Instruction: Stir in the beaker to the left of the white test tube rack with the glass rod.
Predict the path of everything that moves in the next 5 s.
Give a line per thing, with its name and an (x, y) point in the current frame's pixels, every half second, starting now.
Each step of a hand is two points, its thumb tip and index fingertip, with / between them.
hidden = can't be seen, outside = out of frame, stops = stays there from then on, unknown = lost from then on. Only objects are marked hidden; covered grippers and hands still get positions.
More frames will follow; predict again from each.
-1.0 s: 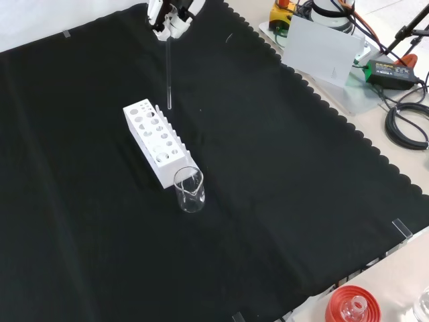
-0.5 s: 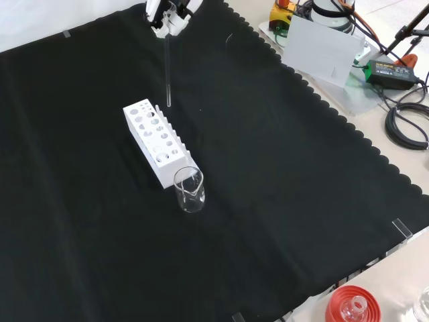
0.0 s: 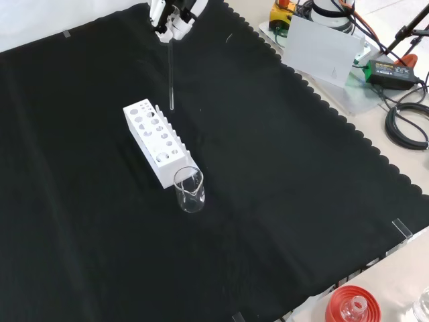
glass rod: (171, 65) (177, 74) (180, 92) (185, 99) (176, 102) (186, 120) (198, 137) (190, 140) (182, 142) (182, 150) (186, 160)
white robot hand: (166, 38)/(162, 30) (173, 48)/(169, 40) (176, 64)/(173, 56) (182, 71)/(179, 62) (173, 76)/(169, 67) (183, 95)/(179, 87) (194, 113)/(190, 106) (186, 116)/(181, 109) (177, 120)/(171, 114) (177, 129)/(171, 125) (181, 140)/(176, 136)

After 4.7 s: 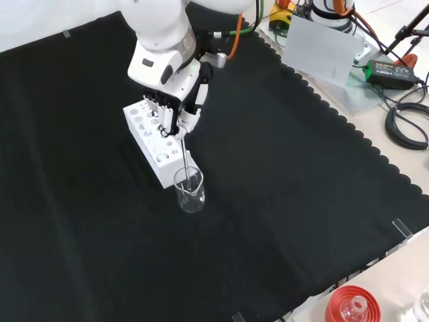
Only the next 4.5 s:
glass rod: (184, 155) (187, 164) (184, 160) (178, 154) (177, 149) (191, 151) (195, 156) (186, 156) (178, 157) (172, 158)
white robot hand: (179, 135)/(174, 131) (182, 143)/(177, 139) (178, 139)/(172, 135) (171, 131)/(165, 127) (169, 126)/(163, 122) (186, 131)/(180, 127) (191, 135)/(186, 131) (181, 136)/(175, 132) (170, 136)/(165, 132) (164, 136)/(158, 132)

